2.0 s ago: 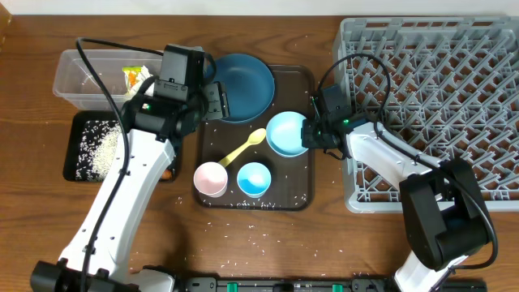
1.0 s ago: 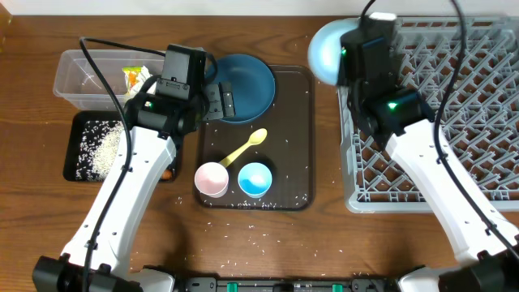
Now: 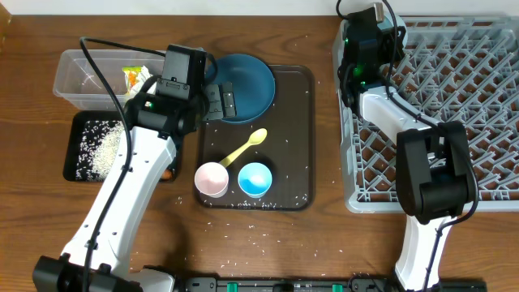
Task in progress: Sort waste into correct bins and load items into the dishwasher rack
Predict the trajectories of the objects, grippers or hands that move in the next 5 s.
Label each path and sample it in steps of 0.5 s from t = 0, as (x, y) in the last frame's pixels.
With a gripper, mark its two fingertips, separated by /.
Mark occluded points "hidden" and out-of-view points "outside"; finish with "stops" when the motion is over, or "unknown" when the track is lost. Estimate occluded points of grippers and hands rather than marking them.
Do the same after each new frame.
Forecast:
light blue bowl: (385, 36) (388, 37) (379, 41) (369, 56) (368, 60) stops
dark blue plate: (239, 88) (239, 88) (239, 88) (239, 88) (239, 88) (239, 88) (240, 89) (241, 92) (242, 94) (241, 98) (285, 59)
right gripper: (389, 34)/(396, 36) (392, 35)/(399, 36) (382, 39)/(388, 41) (373, 49)/(380, 49) (336, 65)/(340, 62) (291, 83)/(292, 75) (265, 94)/(266, 85) (268, 96)/(272, 92) (271, 98)/(277, 98) (268, 102)/(275, 102) (315, 67)/(322, 67)

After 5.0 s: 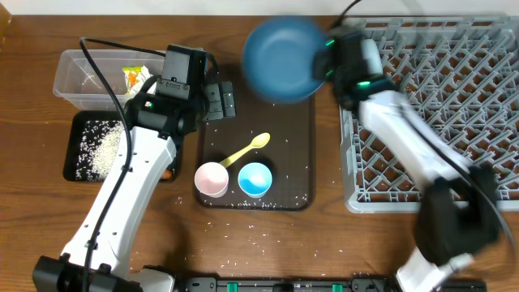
dark blue plate: (285, 59) (399, 38) (496, 24) (484, 36) (477, 43) (472, 46) stops
right gripper: (315, 67)/(322, 67) (411, 45)/(418, 46) (495, 28)/(502, 29) (488, 24)/(495, 26) (479, 24)/(486, 26) (472, 24)/(484, 26) (413, 28)/(426, 28) (340, 60)/(346, 55) (281, 109)/(280, 98) (268, 137)/(265, 125) (269, 153)/(266, 142)

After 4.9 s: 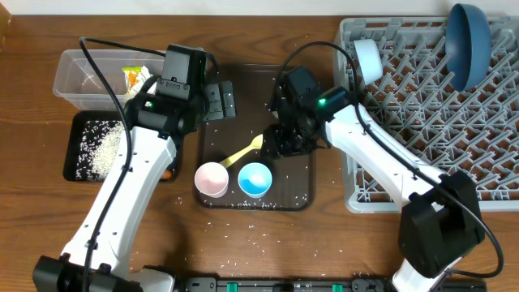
light blue cup: (255, 180) (255, 180) (256, 178) (259, 176) (261, 164) (262, 129) (264, 94) (269, 93) (273, 93) (289, 84) (356, 90)
left gripper: (234, 109)/(232, 94) (236, 121)/(234, 107) (243, 138)/(240, 126) (253, 156)/(248, 147) (259, 162)/(253, 154) (255, 132)/(252, 125) (252, 101)/(251, 96) (252, 101)/(252, 95) (254, 102)/(253, 95) (261, 100)/(260, 91) (255, 105)/(253, 100)
right gripper: (267, 155)/(264, 144) (286, 143)/(285, 131) (295, 138)/(295, 126) (299, 138)/(299, 125) (300, 134)/(301, 120) (293, 121)/(297, 102) (286, 108)/(294, 84) (280, 107)/(286, 76) (276, 106)/(284, 77) (291, 95)/(300, 71) (351, 94)/(358, 82)

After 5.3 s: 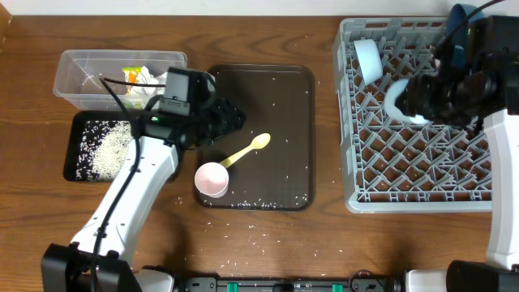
light blue cup: (406, 103) (393, 133) (382, 142) (374, 147) stops
pink cup: (212, 179) (212, 179) (212, 179) (212, 179) (212, 179) (212, 179) (212, 179) (214, 178) (229, 159) (239, 111) (244, 109)
left gripper: (244, 121)/(242, 116) (235, 127)/(233, 120) (234, 127)/(231, 120) (230, 135)/(227, 127) (219, 159)/(216, 148) (211, 176)/(209, 163) (209, 175)/(205, 165) (211, 173)/(208, 166) (221, 160)/(219, 154) (224, 118)/(224, 113) (224, 118)/(224, 113)
right gripper: (397, 106)/(405, 92) (384, 137)/(392, 122) (371, 146)/(381, 129) (360, 143)/(369, 125) (351, 121)/(353, 102) (343, 114)/(343, 94) (342, 113)/(342, 93) (340, 112)/(341, 93) (323, 104)/(328, 86) (287, 105)/(298, 74) (274, 123)/(270, 88)

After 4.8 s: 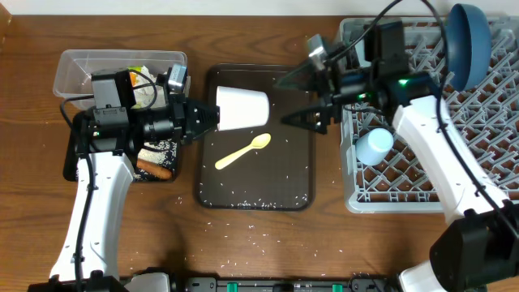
pink cup: (242, 108) (250, 113) (257, 108) (349, 100) (414, 120) (430, 134) (421, 137) (417, 139) hidden hidden (417, 139)
left gripper: (222, 117)/(222, 112) (229, 121)/(229, 115) (235, 122)/(234, 111) (230, 113)/(228, 107) (214, 126)/(212, 121) (206, 134)/(203, 129) (204, 135)/(201, 129) (202, 135)/(200, 130) (193, 135)/(191, 130) stops
right gripper: (281, 121)/(274, 85) (262, 126)/(262, 93) (262, 118)/(267, 89) (349, 101)/(360, 83) (407, 117)/(421, 103) (420, 125)/(435, 111) (411, 120)/(427, 106) (386, 97)/(396, 81) (295, 87)/(298, 72) (266, 130)/(262, 114) (251, 154)/(244, 139)

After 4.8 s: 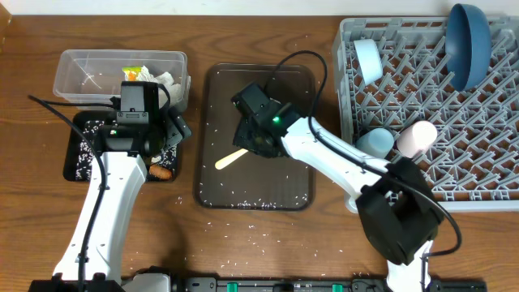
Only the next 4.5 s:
yellow spoon: (244, 151) (244, 151) (245, 150) (243, 146) (242, 145) (247, 146) (255, 145) (265, 140) (322, 102) (393, 68)
right gripper: (250, 152)/(242, 137) (252, 155)/(245, 142) (251, 151)/(246, 145) (251, 143)/(246, 138) (250, 145)/(243, 138) (253, 142)/(246, 138) (258, 138)/(252, 137) (262, 135)/(264, 130) (318, 98)/(321, 92) (389, 67)/(391, 61)

